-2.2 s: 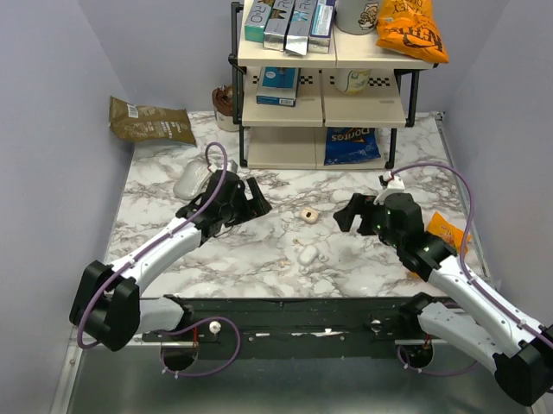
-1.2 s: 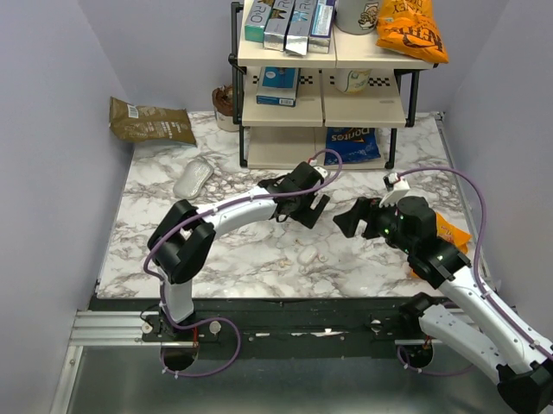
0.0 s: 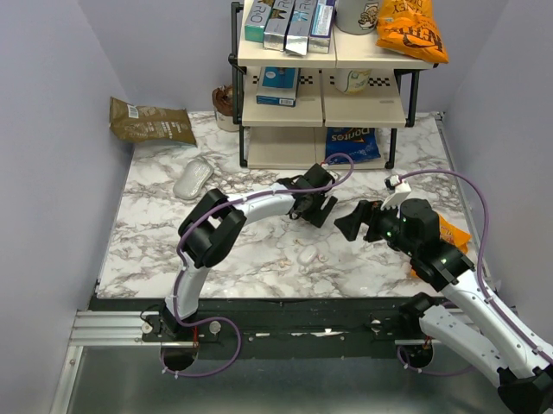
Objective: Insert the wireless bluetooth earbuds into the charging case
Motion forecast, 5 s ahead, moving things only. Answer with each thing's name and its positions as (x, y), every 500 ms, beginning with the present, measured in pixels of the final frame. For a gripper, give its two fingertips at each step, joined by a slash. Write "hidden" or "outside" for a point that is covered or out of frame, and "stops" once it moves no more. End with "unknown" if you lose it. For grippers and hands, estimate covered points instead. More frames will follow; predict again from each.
robot's left gripper: (301, 211)/(320, 223) (301, 211)/(318, 220) (301, 211)/(315, 220) (293, 213)/(305, 221) (293, 229)/(302, 241) (293, 220)/(303, 234) stops
robot's right gripper: (336, 221)/(359, 217) (337, 221)/(360, 217) (337, 221)/(360, 217) (341, 215)/(364, 213) (330, 215)/(352, 211) (304, 225)/(324, 215) (295, 227)/(316, 217) (297, 226)/(317, 216) (302, 219)/(324, 210) (298, 223)/(313, 216) (298, 220)/(305, 217)

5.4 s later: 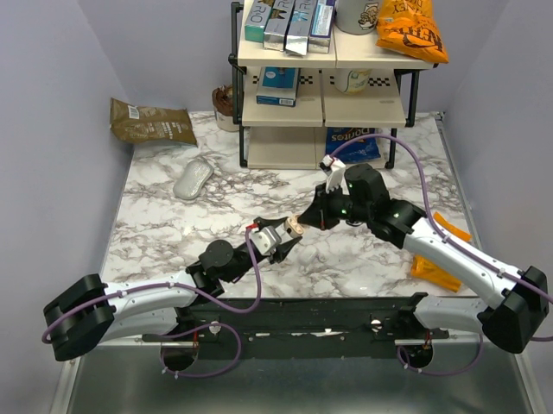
beige charging case: (295, 226) (304, 222) (314, 221) (306, 219) (301, 226) (299, 230) (300, 230) (301, 229) (297, 229) (284, 227) (271, 228)
robot's left gripper: (291, 220)/(302, 235) (287, 212)/(308, 236) (279, 199)/(296, 221) (303, 226)/(303, 243) (305, 230)/(305, 242) (305, 232)/(305, 246) (306, 231)/(306, 242) (308, 234)/(307, 240) (306, 231)/(306, 238) (290, 226)/(293, 233) (276, 230)/(280, 237)
robot's right gripper: (300, 218)/(300, 218) (310, 213)/(310, 213) (319, 210)/(319, 210) (310, 207)/(310, 207) (301, 217)/(301, 217) (301, 219)/(301, 219) (301, 219)/(301, 219) (302, 220)/(302, 220) (301, 218)/(311, 200) (322, 205)/(347, 190) (305, 241)/(318, 233)

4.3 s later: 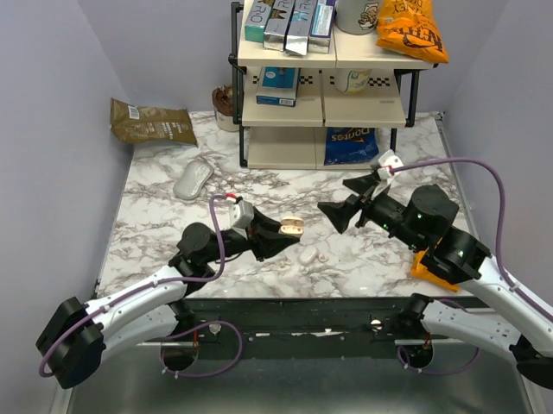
beige charging case: (292, 227) (274, 228) (266, 229) (259, 230) (250, 229) (244, 229) stops
robot's left gripper: (297, 228)/(300, 235) (280, 229)/(284, 235) (270, 231)/(274, 237) (266, 232)/(270, 238) (261, 230)/(265, 235) (251, 228)/(255, 233) stops
robot's right gripper: (318, 202)/(341, 182) (314, 233)/(327, 226) (295, 243)/(308, 234) (289, 242)/(302, 233) (282, 255)/(291, 244) (276, 266)/(284, 255) (277, 267)/(284, 257) (280, 266)/(284, 259) (282, 261)/(285, 258) (286, 247)/(290, 245) (298, 219)/(302, 220)

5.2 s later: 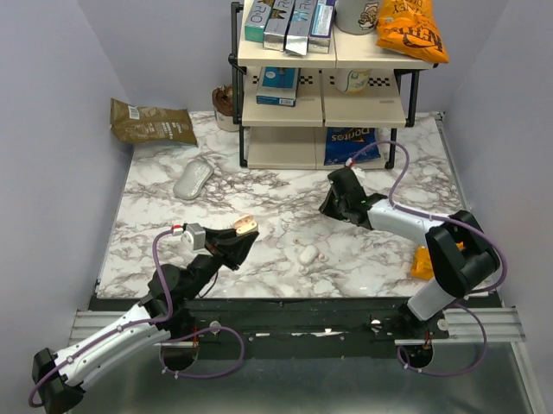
beige charging case: (245, 226) (247, 226) (247, 225) (249, 225) (250, 226) (251, 227) (252, 227) (255, 226) (266, 207) (281, 183) (298, 177)
beige earbud: hidden hidden (333, 216) (333, 216) (333, 216) (333, 216) hidden hidden hidden (333, 152) (321, 164)
robot's left gripper: (253, 227)/(258, 231) (255, 226)/(259, 231) (254, 226)/(259, 230) (255, 226)/(260, 230) (257, 227)/(262, 231) (258, 228)/(262, 232) (258, 228)/(262, 232) (260, 228)/(265, 232) (276, 204)/(282, 209) (288, 181)/(293, 187) (306, 175)/(310, 183)
robot's right gripper: (321, 209)/(325, 210) (331, 212)/(335, 213) (328, 210)/(343, 216) (325, 209)/(340, 205) (324, 216)/(337, 212) (326, 216)/(334, 213) (328, 215)/(331, 214) (332, 210)/(335, 209) (326, 167)/(330, 165) (330, 150)/(334, 147) (317, 165)/(320, 162)

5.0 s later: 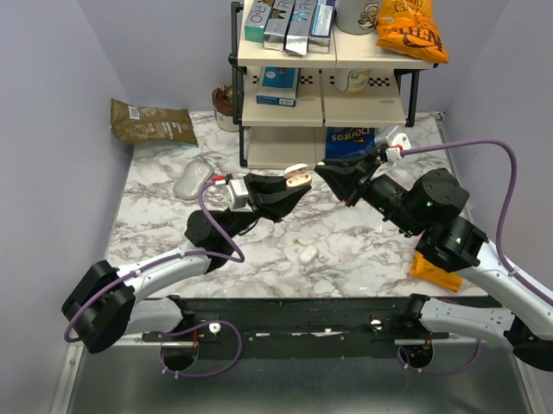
beige charging case: (298, 177) (302, 175) (302, 177) (302, 177) (302, 177) (302, 177) (298, 179) (283, 187) (265, 197) (261, 201) (263, 202)
beige earbud: (321, 164) (311, 169) (308, 171) (308, 172) (307, 174) (305, 177) (301, 181) (287, 188) (269, 197) (266, 201) (267, 202)
robot's left gripper: (306, 175)/(310, 183) (310, 176)/(314, 184) (311, 177)/(314, 184) (310, 177)/(314, 185) (310, 177)/(314, 185) (310, 177)/(314, 184) (310, 177)/(314, 184) (290, 187)/(295, 193) (270, 197)/(275, 202) stops
robot's right gripper: (317, 165)/(320, 162) (308, 169)/(311, 166) (306, 171)/(309, 168) (309, 168)/(313, 165) (310, 168)/(313, 165) (307, 173)/(316, 166) (309, 172)/(325, 160) (355, 168)/(375, 168) (331, 196)/(347, 201) (329, 204)/(344, 208) (330, 206)/(343, 209)

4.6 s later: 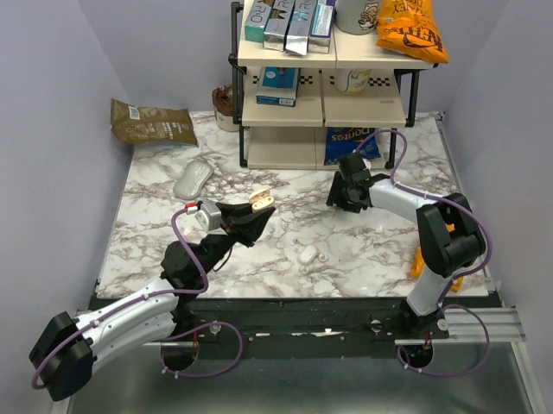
robot's right gripper: (330, 204)/(344, 208) (331, 206)/(343, 209) (331, 207)/(342, 209) (330, 211)/(337, 212) (329, 214)/(333, 213) (321, 217)/(336, 213) (319, 215)/(329, 216) (320, 213)/(336, 215) (325, 214)/(337, 215) (328, 215)/(334, 216) (329, 215)/(333, 215)

